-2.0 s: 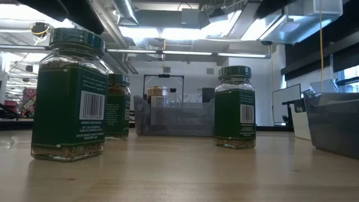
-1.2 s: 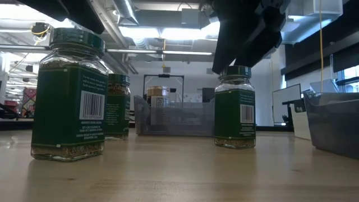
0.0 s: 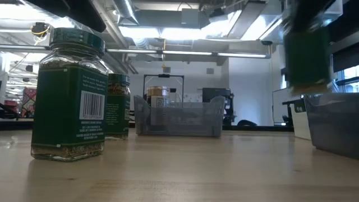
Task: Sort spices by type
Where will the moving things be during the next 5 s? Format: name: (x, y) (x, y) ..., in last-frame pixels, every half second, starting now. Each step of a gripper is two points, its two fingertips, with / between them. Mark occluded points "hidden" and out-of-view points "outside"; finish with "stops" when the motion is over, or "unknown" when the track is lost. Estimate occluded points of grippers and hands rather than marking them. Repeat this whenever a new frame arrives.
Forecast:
green-label spice jar: (307, 49) (353, 43) (346, 90) (342, 106) (340, 107) (338, 107) stops
robot's left gripper: (104, 29)/(68, 14) (104, 29)/(68, 14) (104, 28)/(68, 13) (105, 28)/(68, 14) (105, 28)/(68, 14) (121, 41)/(107, 36) (116, 72)/(106, 75) (99, 69)/(87, 73) (98, 95)/(86, 94) (102, 96)/(93, 95) (105, 104)/(94, 104)
robot's right gripper: (294, 32)/(289, 42) outside/(343, 29) (349, 73)/(330, 73) (347, 93)/(328, 89) (350, 37)/(325, 44) (260, 5)/(263, 22) (250, 30)/(255, 43) (247, 26)/(253, 41) (245, 25)/(252, 39) (245, 26)/(251, 39) (241, 30)/(248, 43)

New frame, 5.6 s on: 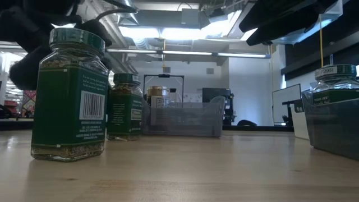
green-label spice jar: (125, 107) (128, 106) (130, 105) (133, 102) (138, 90) (138, 89) (139, 89) (154, 66) (254, 10) hidden hidden
robot's left gripper: (121, 107)/(111, 112) (129, 98)/(114, 97) (142, 105)/(130, 106) (144, 108)/(136, 108) (149, 95)/(142, 92) (150, 95)/(142, 92) (150, 95)/(142, 92) (149, 96)/(137, 91) (144, 104)/(131, 102) (144, 104)/(132, 102) (146, 101)/(135, 97)
robot's right gripper: (241, 30)/(248, 43) (241, 30)/(248, 43) (240, 30)/(248, 43) (230, 27)/(237, 45) (149, 38)/(164, 50) (123, 56)/(141, 68) (121, 60)/(135, 69) (134, 36)/(144, 45) outside outside outside

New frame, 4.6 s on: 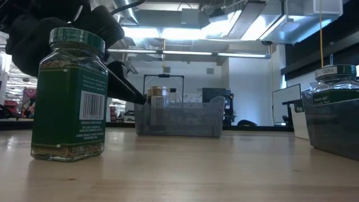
green-label spice jar: hidden hidden hidden hidden (348, 93) (352, 97) (357, 102) stops
green-label spice jar: (71, 95) (71, 95) (71, 95) (71, 95) (71, 95) (71, 95) (71, 95) (71, 95) (71, 95) (107, 96) (132, 97)
robot's left gripper: (145, 103)/(133, 100) (146, 101)/(135, 97) (146, 101)/(135, 97) (146, 101)/(135, 97) (146, 101)/(135, 97) (146, 101)/(135, 97) (145, 102)/(135, 98) (120, 102)/(102, 98) (68, 114)/(24, 105) (105, 117)/(76, 109) (125, 124)/(104, 121)
robot's right gripper: outside outside outside outside (342, 53)/(326, 63) (344, 53)/(322, 68) outside outside/(274, 8) outside/(191, 21) outside/(157, 21) outside/(144, 22)

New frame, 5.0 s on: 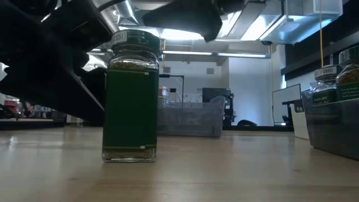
robot's right gripper: outside/(144, 22) outside/(124, 22) (115, 32)/(130, 51) (121, 51)/(134, 66) (116, 79)/(127, 85) (174, 6)/(173, 29) outside outside outside outside outside

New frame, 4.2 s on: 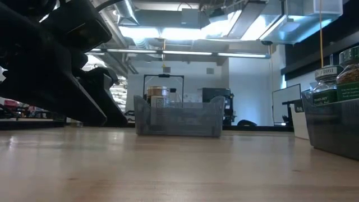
robot's left gripper: (125, 125)/(103, 123) (124, 125)/(103, 124) (125, 125)/(103, 124) (125, 125)/(103, 124) (124, 125)/(103, 124) (124, 125)/(103, 124) (125, 124)/(103, 123) outside outside outside outside
robot's right gripper: outside outside outside outside outside (343, 63)/(334, 66) outside (229, 15)/(229, 20) (222, 3)/(222, 9) (206, 21)/(207, 24) (201, 52)/(202, 53)

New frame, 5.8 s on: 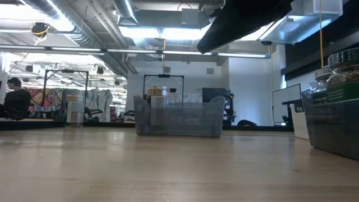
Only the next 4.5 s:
green-label spice jar: hidden hidden hidden hidden hidden (0, 70) (86, 60) (141, 74) (148, 88) (147, 98)
robot's left gripper: outside outside outside outside outside outside (109, 45)/(88, 33) (167, 54)/(156, 44) (170, 62)/(158, 52) (172, 61)/(159, 49)
robot's right gripper: (199, 51)/(200, 52) (199, 50)/(199, 51) (198, 49)/(198, 50) (196, 47)/(197, 48) (196, 47)/(197, 48) (193, 42)/(194, 44) (258, 19)/(252, 23) (281, 32)/(276, 33) stops

